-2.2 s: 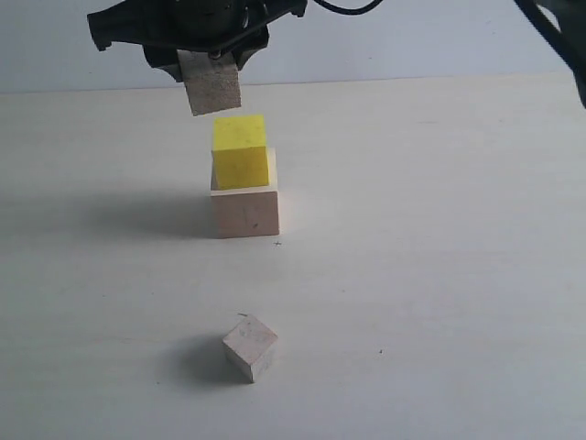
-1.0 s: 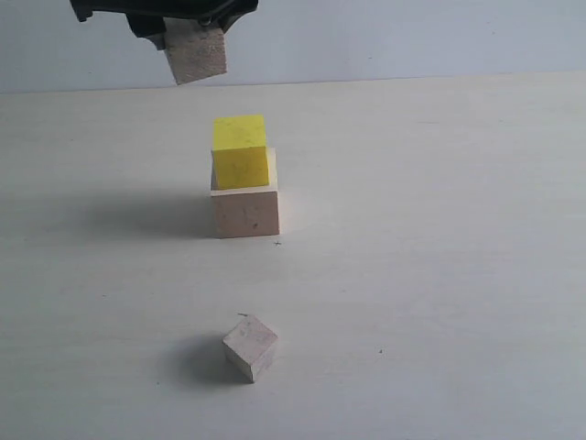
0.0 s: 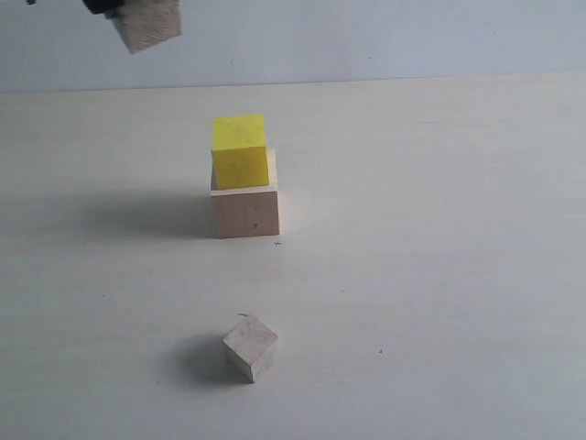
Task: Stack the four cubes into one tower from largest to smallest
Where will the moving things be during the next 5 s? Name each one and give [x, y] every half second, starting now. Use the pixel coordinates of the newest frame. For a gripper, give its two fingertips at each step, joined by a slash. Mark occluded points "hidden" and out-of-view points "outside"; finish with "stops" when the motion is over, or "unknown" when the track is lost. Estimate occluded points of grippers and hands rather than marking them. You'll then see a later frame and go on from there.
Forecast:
medium wooden cube: [146, 20] [90, 69] [174, 14] [229, 79] [234, 88] [237, 97] [236, 105] [241, 108] [237, 111] stops
robot's right gripper: [99, 8]/outside [14, 86]/[60, 35] outside [194, 71]/[248, 57] [204, 89]/[259, 83] [205, 101]/[257, 97] [203, 99]/[256, 96] [206, 101]/[258, 99] [204, 106]/[256, 104] stops

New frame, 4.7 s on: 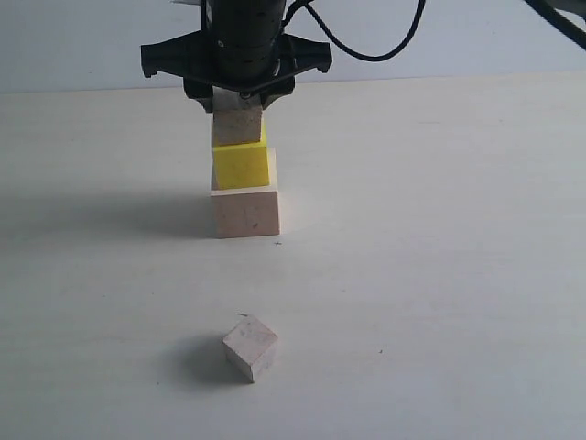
robot's right gripper: [205, 106]/[257, 104] [203, 106]/[257, 104] [198, 104]/[259, 104] [196, 114]/[258, 117] [193, 116]/[255, 121] [216, 53]/[270, 54] [237, 219]/[238, 219] [244, 360]/[245, 359] [210, 382]/[249, 335] [225, 372]/[272, 317] [218, 368]/[264, 315]

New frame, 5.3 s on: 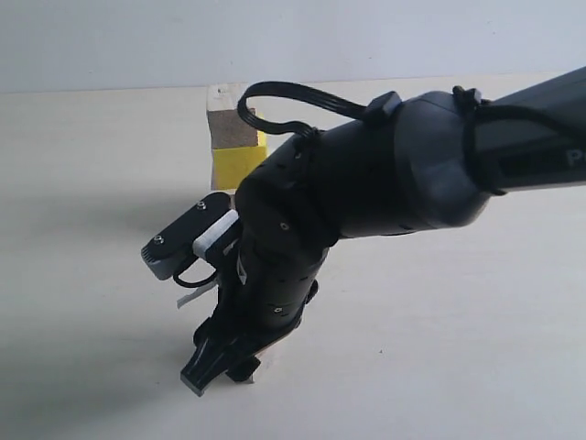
small wooden cube: [250, 348] [250, 348] [250, 348] [250, 348] [250, 348] [254, 342] [306, 242] [391, 78] [398, 15] [360, 14] [327, 1]
robot's right gripper: [224, 370]/[268, 319] [214, 348]/[259, 300] [220, 363]/[264, 315] [220, 371]/[264, 325] [224, 377]/[267, 330] [231, 371]/[261, 338] [230, 284]/[266, 247] [390, 56]/[437, 42] [346, 24]/outside [333, 8]/outside [295, 8]/outside

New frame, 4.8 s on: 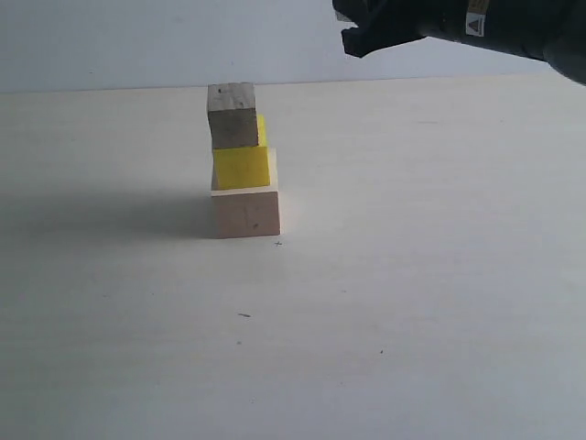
small wooden cube: [354, 1] [287, 1] [252, 30] [224, 52] [216, 66] [220, 71] [224, 65] [225, 63] [220, 72] [221, 73] [220, 67]
robot's right gripper: outside outside [248, 40]/[252, 10] [197, 63]/[200, 33] [199, 81]/[203, 53] [210, 85]/[213, 58] [211, 86]/[215, 60] [210, 75]/[214, 48] [204, 86]/[206, 58] [205, 90]/[207, 61] [201, 70]/[202, 40]

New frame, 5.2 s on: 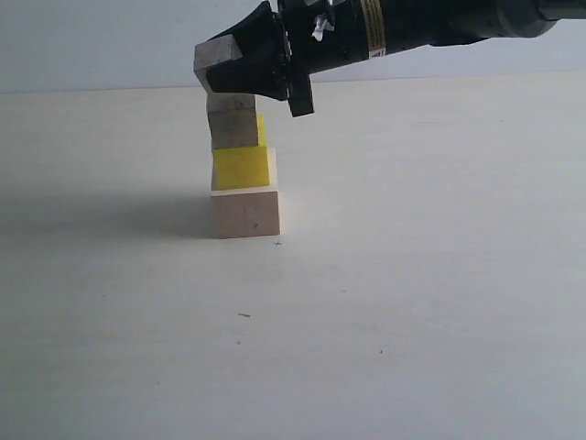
small wooden cube: [220, 65] [222, 72] [228, 79] stops
robot's right gripper: [204, 81]/[205, 52] [206, 90]/[206, 60] [207, 96]/[207, 57] [207, 83]/[207, 40] outside outside outside outside outside outside outside

